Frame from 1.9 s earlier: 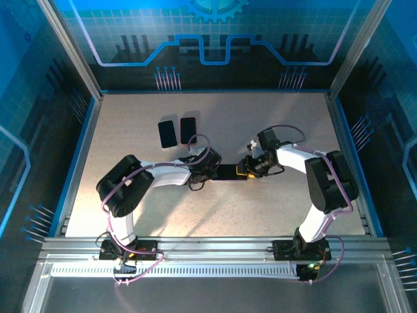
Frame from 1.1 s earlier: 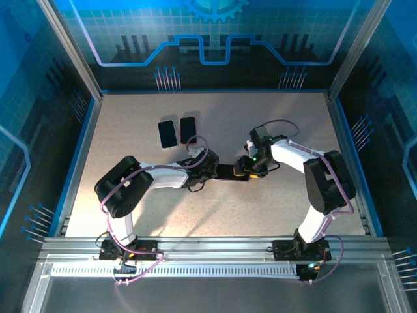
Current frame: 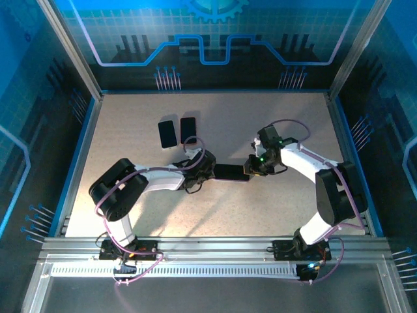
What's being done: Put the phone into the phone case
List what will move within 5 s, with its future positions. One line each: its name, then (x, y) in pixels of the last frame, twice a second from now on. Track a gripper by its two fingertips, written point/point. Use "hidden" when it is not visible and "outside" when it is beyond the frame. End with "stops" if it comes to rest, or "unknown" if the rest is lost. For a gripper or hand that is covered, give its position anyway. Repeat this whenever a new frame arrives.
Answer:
robot's right gripper: (247, 172)/(251, 173) (249, 171)/(251, 171) (247, 171)/(249, 171) (244, 171)/(246, 171) (243, 171)/(244, 171) (238, 172)/(239, 172) (243, 173)/(244, 173) (245, 179)/(245, 179) (242, 181)/(243, 181) stops

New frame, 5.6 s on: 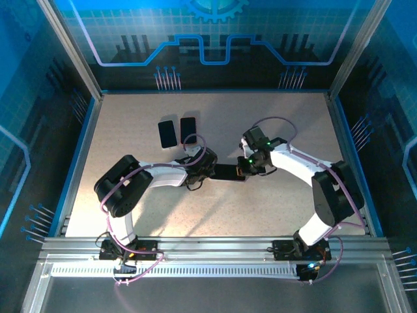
robot's left gripper: (206, 169)/(206, 169) (206, 169)/(206, 169) (206, 169)/(206, 169) (206, 169)/(206, 169) (206, 169)/(206, 169) (207, 171)/(207, 171) (209, 172)/(209, 172) (210, 175)/(210, 175) (210, 175)/(210, 175) (216, 183)/(216, 183) (217, 186)/(217, 186)
robot's right gripper: (241, 173)/(241, 173) (244, 178)/(245, 178) (244, 180)/(244, 180) (242, 182)/(242, 182) (241, 180)/(241, 180) (246, 165)/(246, 165) (245, 165)/(245, 165) (243, 167)/(244, 167) (243, 167)/(244, 167) (240, 168)/(240, 168) (239, 169)/(239, 169)

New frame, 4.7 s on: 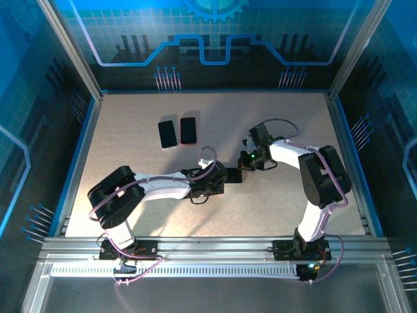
black smartphone: (224, 175) (223, 174) (228, 160) (222, 152) (217, 143) (211, 134) stops
dark phone case: (224, 175) (223, 174) (228, 160) (222, 152) (217, 143) (211, 135) stops
robot's left gripper: (217, 186)/(217, 186) (217, 184)/(217, 184) (215, 157)/(215, 157) (212, 151)/(212, 151) (200, 145)/(200, 145) (190, 159)/(190, 159) (168, 160)/(189, 153) (137, 151)/(160, 146) (123, 153)/(146, 148) (134, 150)/(156, 148) (136, 147)/(157, 146)
robot's right gripper: (239, 169)/(239, 169) (239, 169)/(239, 169) (236, 169)/(236, 169) (232, 163)/(232, 163) (229, 155)/(229, 156) (217, 144)/(218, 144) (219, 127)/(235, 131) (262, 141)/(284, 138) (269, 146)/(291, 143) (268, 151)/(289, 147) (268, 147)/(289, 143)

